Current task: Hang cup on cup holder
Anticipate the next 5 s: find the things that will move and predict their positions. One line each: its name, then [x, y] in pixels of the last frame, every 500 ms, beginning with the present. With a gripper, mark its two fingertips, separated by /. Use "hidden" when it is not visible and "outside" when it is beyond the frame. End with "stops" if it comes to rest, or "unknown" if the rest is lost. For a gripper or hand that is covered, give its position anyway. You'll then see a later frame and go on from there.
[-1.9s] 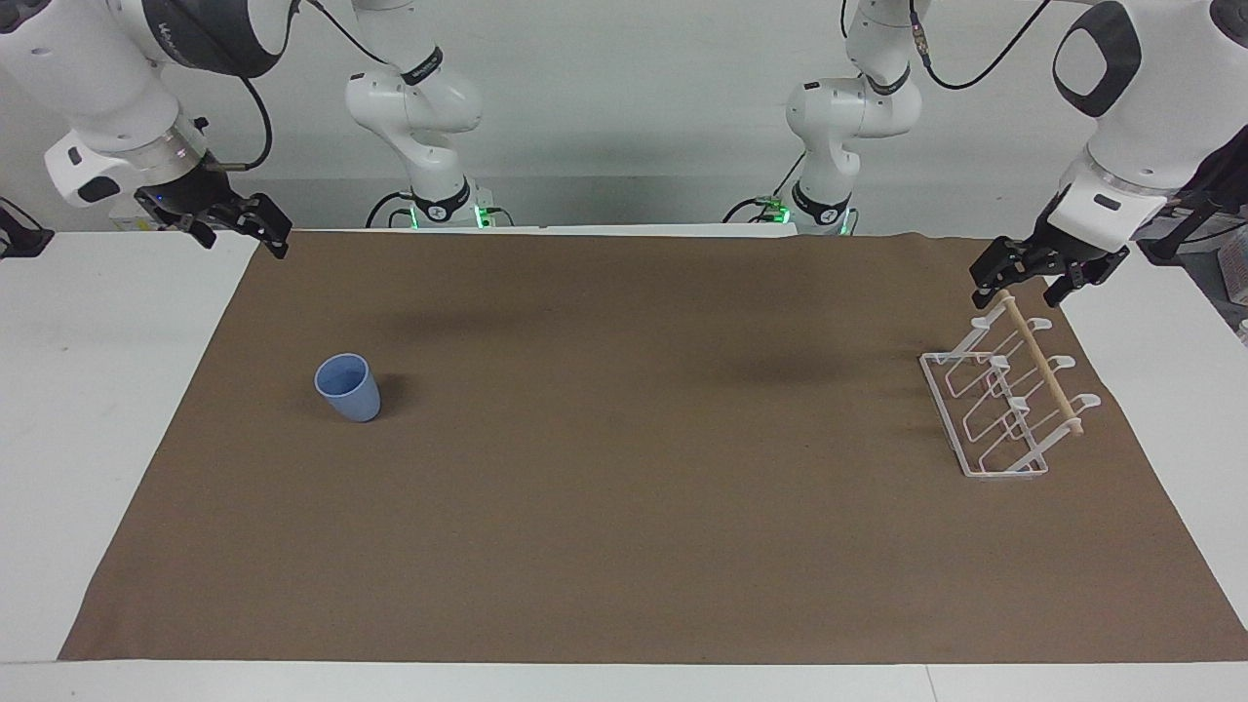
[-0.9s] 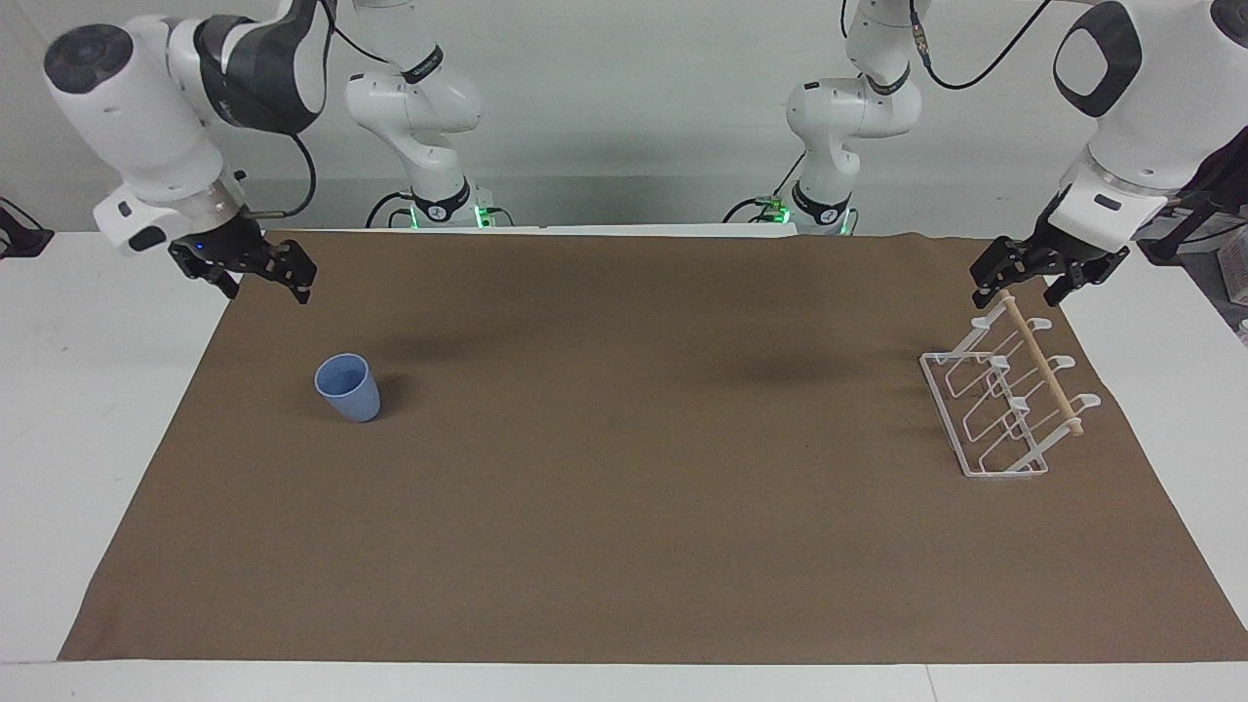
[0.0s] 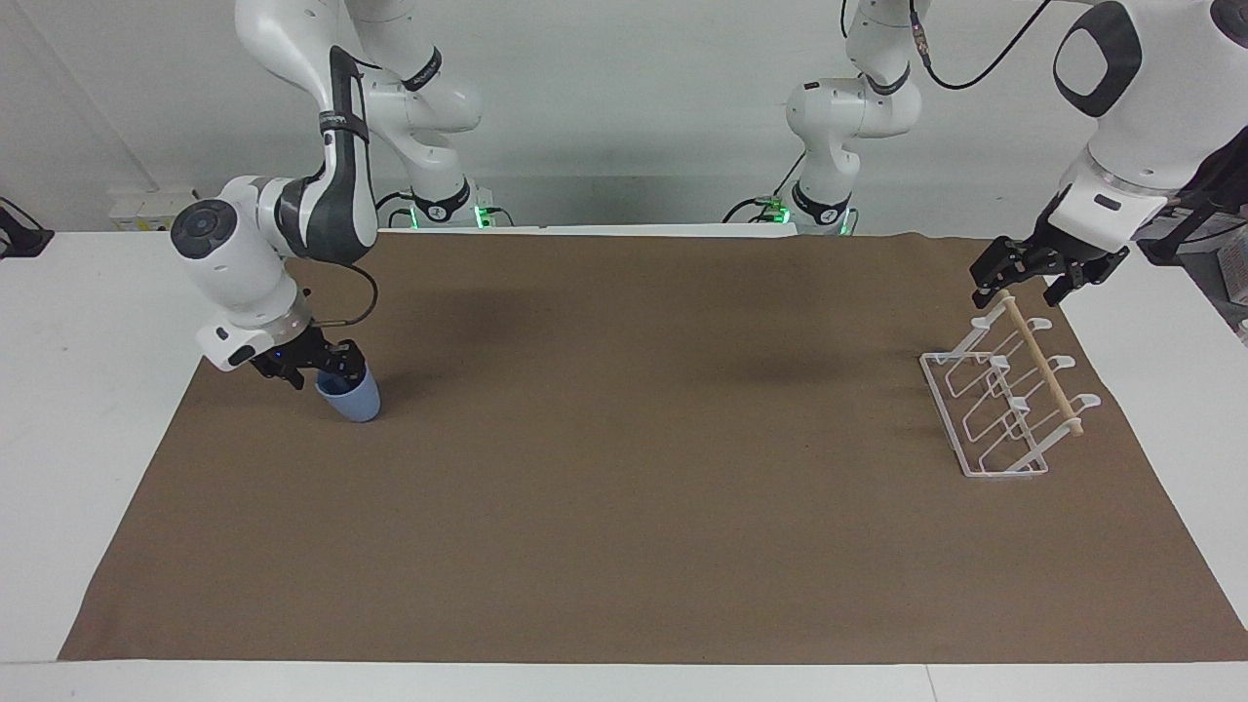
blue plastic cup: [347, 388] [353, 388] [376, 377] [554, 354] [680, 325] [727, 314] stops
robot's left gripper: [983, 301]/[1050, 299] [983, 301]/[1050, 299] [983, 301]/[1050, 299] [983, 301]/[1050, 299] [982, 301]/[1048, 298] [948, 298]/[1003, 286] [821, 312]/[837, 277] [772, 341]/[771, 295] [739, 343]/[742, 296] [726, 354]/[729, 312] [727, 350]/[730, 310]
robot's right gripper: [305, 387]/[354, 385] [330, 391]/[336, 391] [354, 380]/[357, 380] [521, 367]/[524, 366] [671, 326]/[673, 325] [712, 315]/[713, 315] stops

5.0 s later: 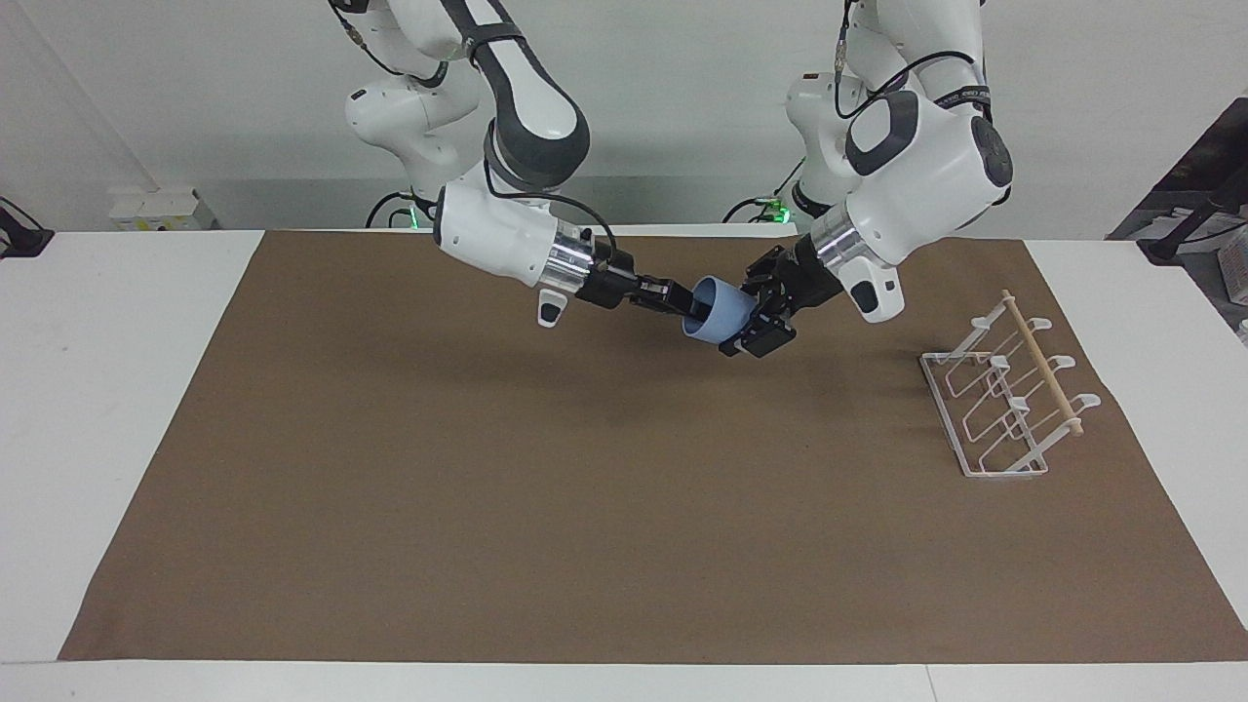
blue plastic cup: [731, 314] [826, 333] [976, 341] [1095, 348] [1087, 364] [1069, 366] [1045, 378] [1047, 382] [1037, 398] [1004, 424] [997, 420]
robot's left gripper: [727, 350]/[729, 310] [791, 364]/[792, 323] [975, 375]/[971, 329] [1147, 372]/[1139, 319] [1106, 391]/[1101, 339] [1088, 393]/[1082, 343] [1062, 405]/[1059, 356] [1065, 408]/[1062, 360] [1053, 425]/[1052, 377] [1050, 430]/[1049, 373] [1075, 404]/[1081, 341]
robot's right gripper: [710, 316]/[712, 316] [676, 330]/[705, 326] [519, 379]/[569, 375] [299, 317]/[360, 322] [240, 248]/[303, 254] stops

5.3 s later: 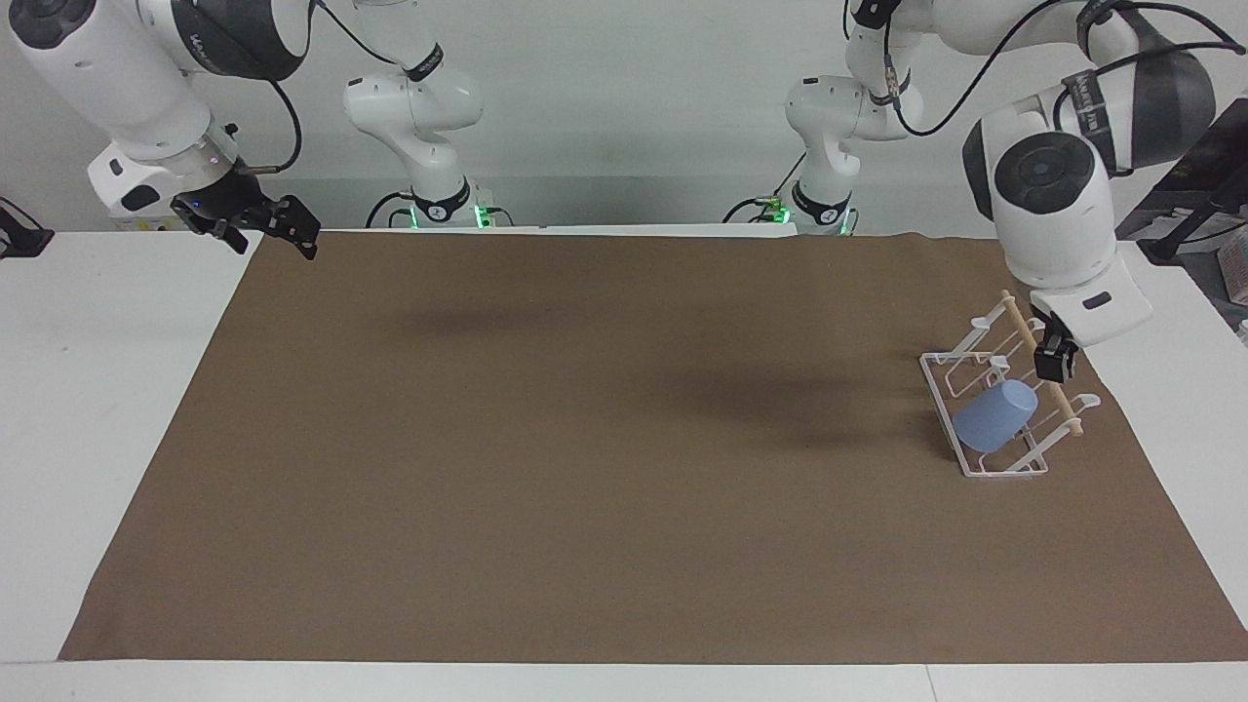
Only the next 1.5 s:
robot's left gripper: [1068, 369]/[1091, 307] [986, 322]/[1035, 290] [976, 301]/[1042, 297] [986, 279]/[1051, 270]

